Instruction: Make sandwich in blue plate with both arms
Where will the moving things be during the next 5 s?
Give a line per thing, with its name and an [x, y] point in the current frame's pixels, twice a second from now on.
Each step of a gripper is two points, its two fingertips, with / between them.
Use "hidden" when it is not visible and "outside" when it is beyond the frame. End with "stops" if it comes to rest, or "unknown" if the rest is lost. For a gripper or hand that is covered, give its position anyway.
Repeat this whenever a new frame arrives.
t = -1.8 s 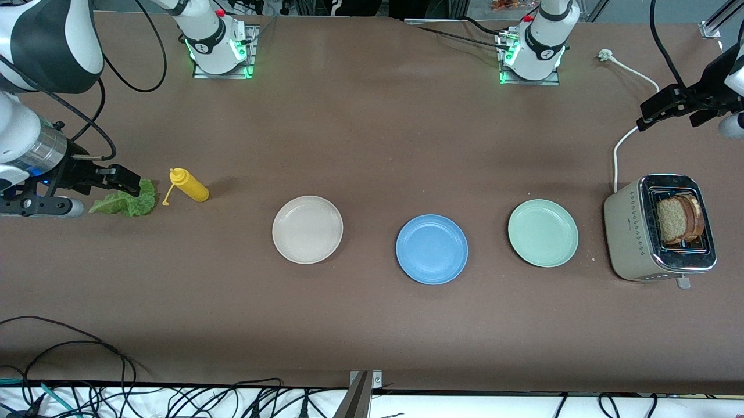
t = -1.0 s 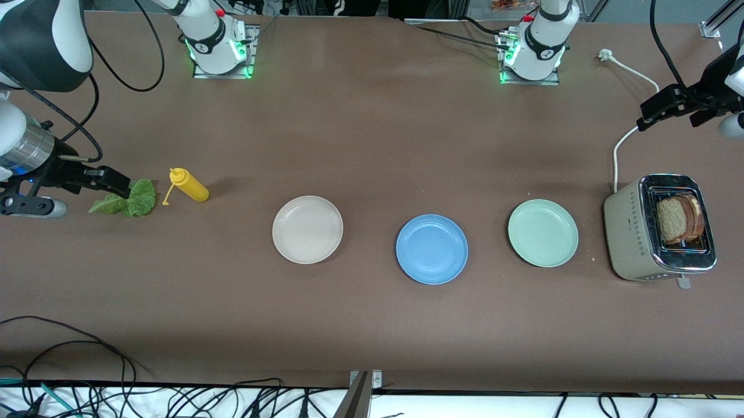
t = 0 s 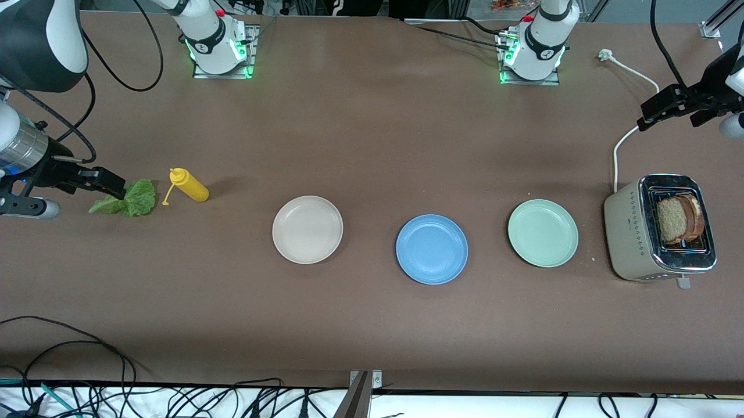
brown bread slice: [667, 221] [667, 221] [667, 221] [667, 221] [667, 221] [667, 221] [666, 221] [664, 221] [663, 219] [664, 215] [669, 204]
robot's left gripper: [641, 125]/[690, 122] [658, 133]/[706, 127] [655, 163]/[701, 154] [671, 183]/[715, 175] [671, 211]/[712, 206] [663, 222]/[702, 218] [658, 226]/[696, 222] [653, 228]/[690, 224] [655, 228]/[682, 225] [666, 223]/[672, 223] [669, 216]/[672, 215]
robot's right gripper: [75, 190]/[120, 195] [74, 190]/[118, 196] [68, 189]/[112, 196] [64, 189]/[109, 196] stops

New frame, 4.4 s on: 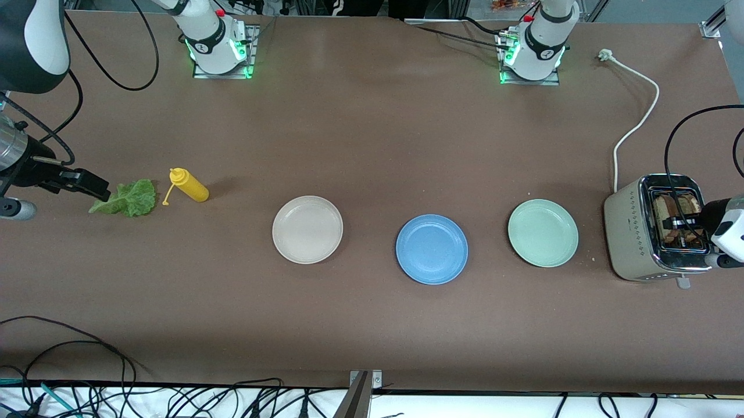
brown bread slice: [663, 217] [668, 206] [673, 195] [674, 184] [667, 184] [641, 186] [573, 198] [495, 212] [453, 218] [436, 229] [431, 237]
robot's left gripper: [665, 224]/[672, 223] [668, 219]/[671, 218] [683, 198]/[686, 198] [689, 182]/[692, 182] [683, 181]/[687, 181] [662, 183]/[666, 184] [589, 197]/[591, 197] [506, 213]/[509, 214] [458, 215]/[460, 215] [449, 231]/[451, 231] [441, 239]/[443, 239]

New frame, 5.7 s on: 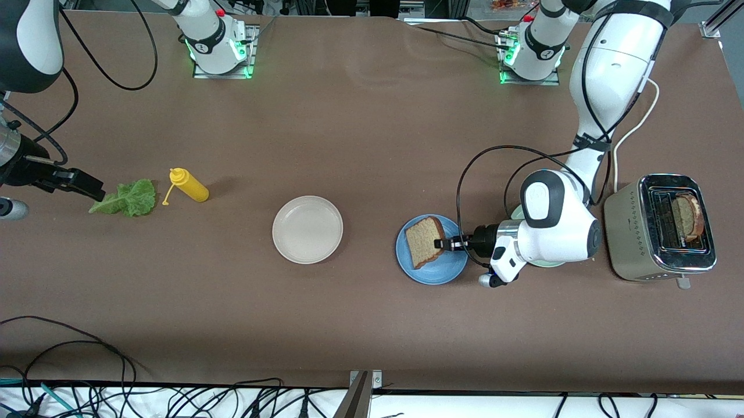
robot's left gripper: [435, 243]/[437, 243] [434, 244]/[436, 243] [436, 247]/[441, 247] [437, 251]/[454, 253] [446, 255]/[466, 258] [455, 258]/[475, 262] [503, 252]/[527, 260] [576, 220]/[610, 232] [613, 157]/[658, 167] [645, 109]/[697, 113] [655, 125]/[707, 125]
robot's right gripper: [55, 189]/[100, 197] [55, 189]/[100, 197] [55, 189]/[100, 197] [56, 189]/[100, 197] [56, 189]/[100, 197] [58, 189]/[103, 197] [75, 190]/[119, 197] [64, 193]/[105, 200] [85, 193]/[118, 199] [103, 187]/[133, 190] [107, 187]/[136, 190]

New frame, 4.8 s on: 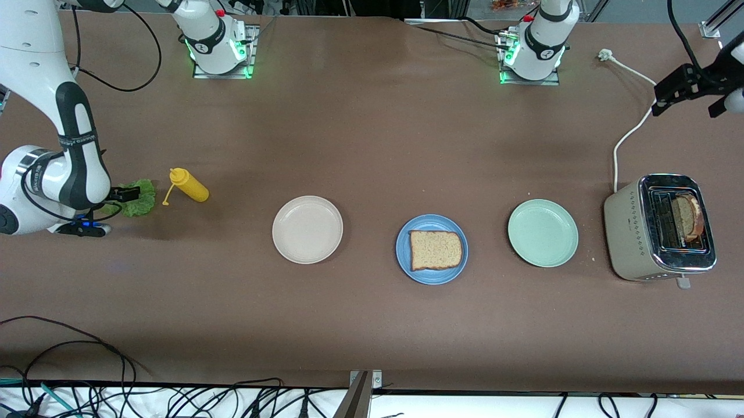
green lettuce leaf: [128, 200] [128, 200] [127, 198] [126, 197] [118, 195] [149, 195] [221, 196] [293, 197] [399, 203] [438, 219] [435, 232]
robot's left gripper: [655, 112]/[707, 113] [656, 126]/[708, 127] [657, 126]/[708, 126] [661, 126]/[713, 126] stops
robot's right gripper: [106, 185]/[136, 189] [107, 186]/[136, 190] [115, 185]/[138, 190] [126, 185]/[132, 187] [120, 184]/[122, 184] [109, 181]/[112, 181] [167, 176]/[170, 175] [280, 183]/[283, 181] [390, 189]/[392, 187] [433, 209]/[435, 207] [427, 224]/[429, 222]

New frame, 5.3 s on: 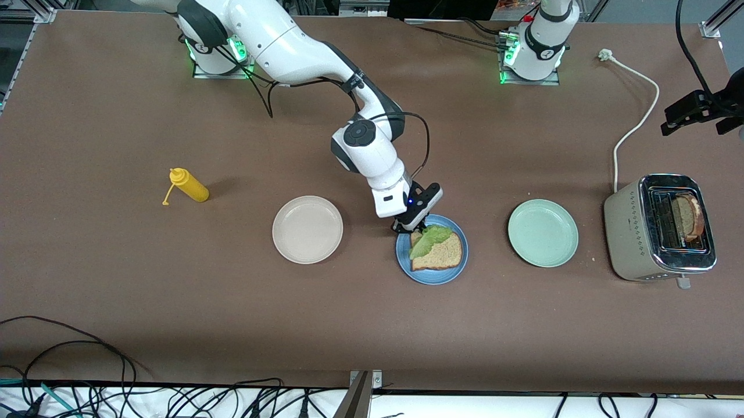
robot's right gripper: [422, 231]/[424, 230] [421, 233]/[422, 231] [418, 237]/[429, 226] [412, 241]/[434, 218] [389, 248]/[415, 224] [296, 247]/[329, 220] [202, 233]/[237, 206] [160, 214]/[193, 189] [151, 204]/[175, 175] [147, 191]/[161, 158] [154, 182]/[160, 149]

